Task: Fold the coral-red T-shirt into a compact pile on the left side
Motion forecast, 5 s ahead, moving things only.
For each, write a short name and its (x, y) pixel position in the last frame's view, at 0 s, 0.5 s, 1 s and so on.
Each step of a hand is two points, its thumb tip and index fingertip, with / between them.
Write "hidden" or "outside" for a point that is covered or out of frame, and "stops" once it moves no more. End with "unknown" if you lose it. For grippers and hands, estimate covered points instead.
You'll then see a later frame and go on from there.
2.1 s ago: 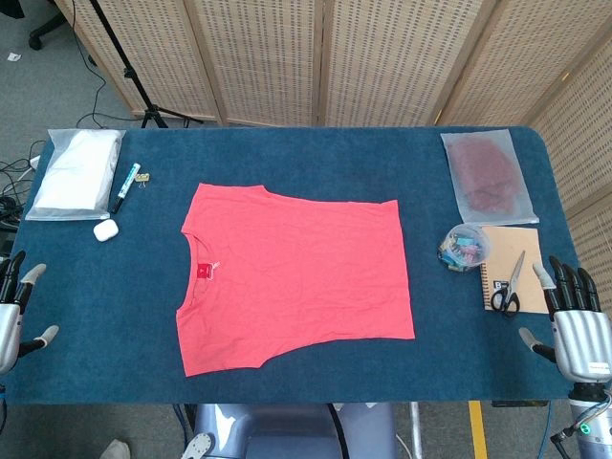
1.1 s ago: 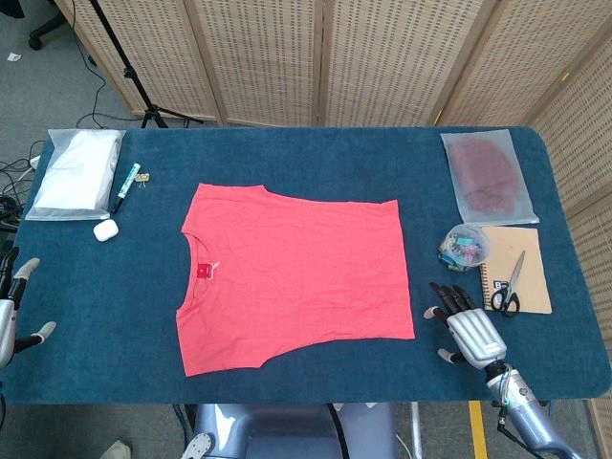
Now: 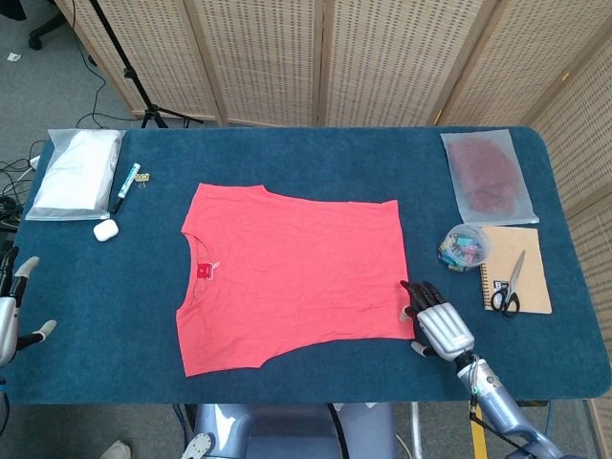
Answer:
left robot hand: (55, 321)/(38, 257) (53, 320)/(35, 256) (53, 320)/(34, 256) (53, 320)/(34, 256) (53, 320)/(33, 256) (53, 320)/(33, 256) (63, 324)/(48, 259) (111, 350)/(112, 299) (166, 378)/(184, 348) (182, 375)/(198, 352) (194, 374)/(208, 358)
right robot hand: (412, 343)/(402, 320) (408, 341)/(400, 322) (406, 339)/(404, 326) (405, 338)/(403, 326) (404, 335)/(403, 323) (405, 329)/(403, 322) (408, 329)/(407, 323) (412, 327)/(410, 322) (414, 325)/(412, 319) stops

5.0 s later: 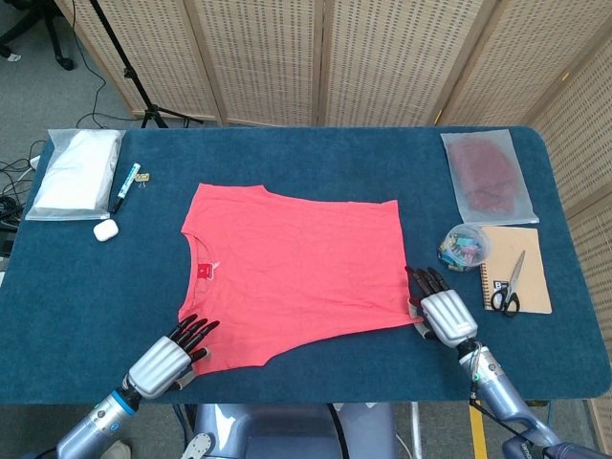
coral-red T-shirt: (290, 273) (290, 273) (290, 273) (290, 273) (290, 273) (290, 274) (288, 288) (288, 314) (288, 330) (289, 329) (287, 309)
left robot hand: (194, 374)/(208, 358) (190, 373)/(201, 358) (189, 374)/(194, 366) (191, 369)/(195, 364) (192, 367)/(195, 361) (184, 370)/(188, 364) (179, 382)/(183, 377) (169, 404)/(175, 398) (164, 418)/(171, 412) (170, 396)/(176, 390) (185, 339)/(189, 332)
right robot hand: (415, 323)/(414, 317) (416, 322)/(415, 317) (416, 322)/(415, 317) (416, 322)/(415, 317) (416, 322)/(415, 317) (414, 330)/(413, 324) (410, 352)/(408, 346) (410, 389)/(406, 383) (414, 413)/(409, 408) (413, 394)/(409, 388) (411, 335)/(408, 329)

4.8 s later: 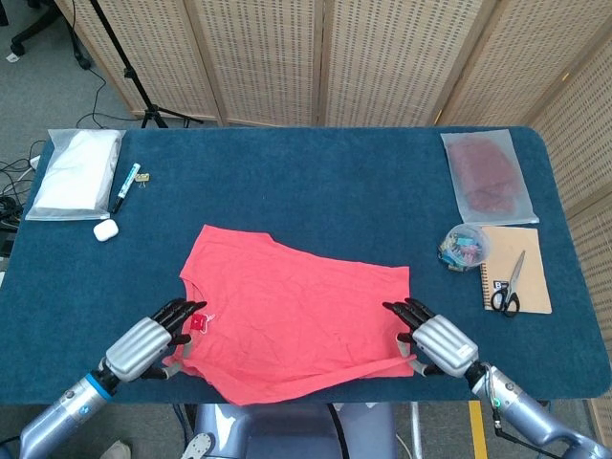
coral-red T-shirt: (289, 319) (285, 295) (292, 284) stops
left robot hand: (180, 364)/(185, 358) (192, 302)/(195, 295) (205, 278)/(208, 271) (207, 270)/(210, 262) (206, 259)/(209, 250) (205, 248)/(206, 239) (191, 232)/(199, 206) (175, 240)/(189, 209) (169, 273)/(186, 225) (179, 286)/(200, 236) (187, 282)/(205, 249)
right robot hand: (409, 361)/(405, 356) (414, 296)/(412, 290) (423, 278)/(421, 273) (425, 293)/(417, 250) (433, 301)/(422, 241) (444, 302)/(435, 240) stops

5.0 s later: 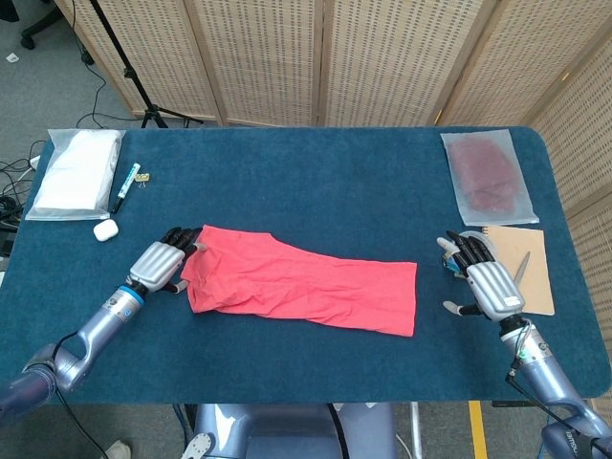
coral-red T-shirt: (291, 281) (292, 281) (292, 281) (280, 281) (204, 278) (145, 276) (132, 276) (156, 276) (177, 275) (185, 275) (189, 276)
left robot hand: (186, 282)/(206, 249) (190, 279)/(204, 258) (189, 276)/(200, 262) (172, 271)/(182, 259) (84, 266)/(96, 248) (19, 266)/(29, 244) (17, 259)/(29, 235) (107, 258)/(118, 240) (186, 263)/(197, 251) (222, 275)/(235, 264) (233, 278)/(249, 262)

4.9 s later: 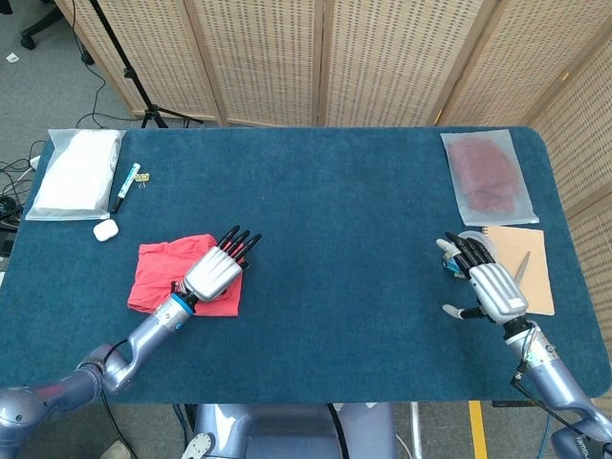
left robot hand: (233, 277)/(248, 266) (234, 281)/(258, 234) (194, 263)/(209, 210) (205, 273)/(220, 220) (216, 292)/(237, 243) (223, 303)/(250, 254) (224, 296)/(246, 245) (212, 269)/(227, 215) (210, 252)/(223, 199) (213, 255)/(221, 203) (217, 251)/(223, 199)

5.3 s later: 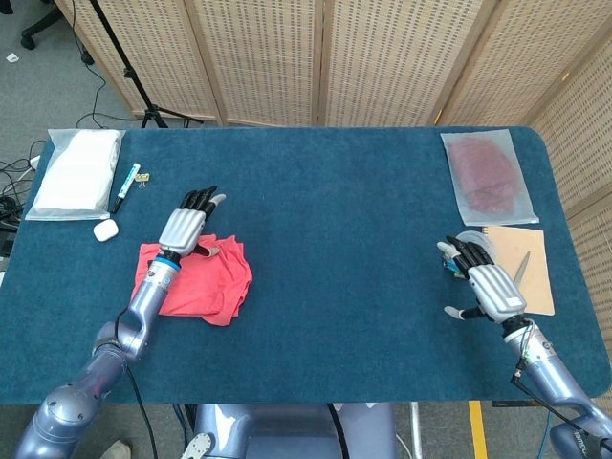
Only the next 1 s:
left robot hand: (219, 249)/(225, 196) (201, 233)/(201, 177) (148, 258)/(142, 196)
right robot hand: (446, 308)/(438, 244) (445, 309)/(437, 245) (453, 300)/(447, 235)

